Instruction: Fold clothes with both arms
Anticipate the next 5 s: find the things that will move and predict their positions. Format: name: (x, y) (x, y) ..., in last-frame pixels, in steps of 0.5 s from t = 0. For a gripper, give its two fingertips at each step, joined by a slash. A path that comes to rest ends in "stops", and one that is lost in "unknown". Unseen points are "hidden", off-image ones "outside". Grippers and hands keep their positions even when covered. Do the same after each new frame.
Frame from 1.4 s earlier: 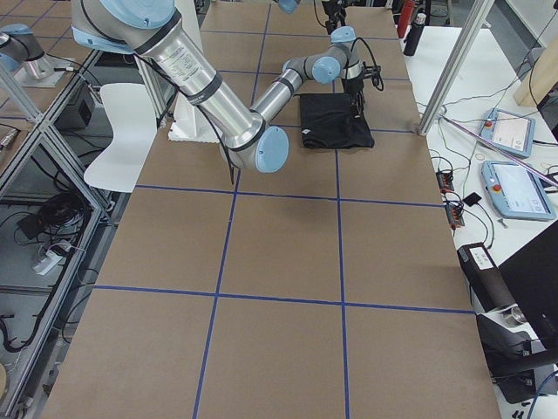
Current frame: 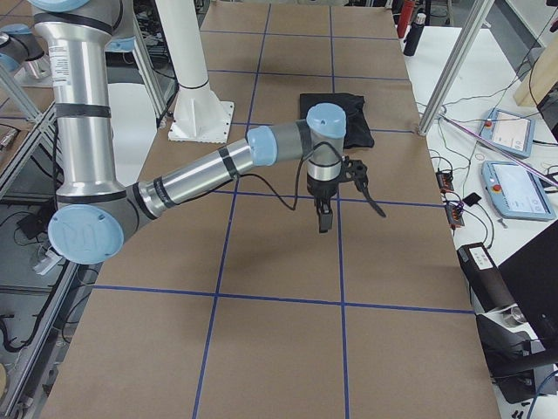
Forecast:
robot's left gripper: outside/(313, 1) outside/(299, 2) outside outside stops
robot's right gripper: (320, 203)/(325, 227) (286, 270)/(287, 301) (272, 309)/(272, 343) (267, 316)/(264, 350) (270, 290)/(268, 323) (279, 266)/(278, 296) (281, 262)/(281, 292) stops

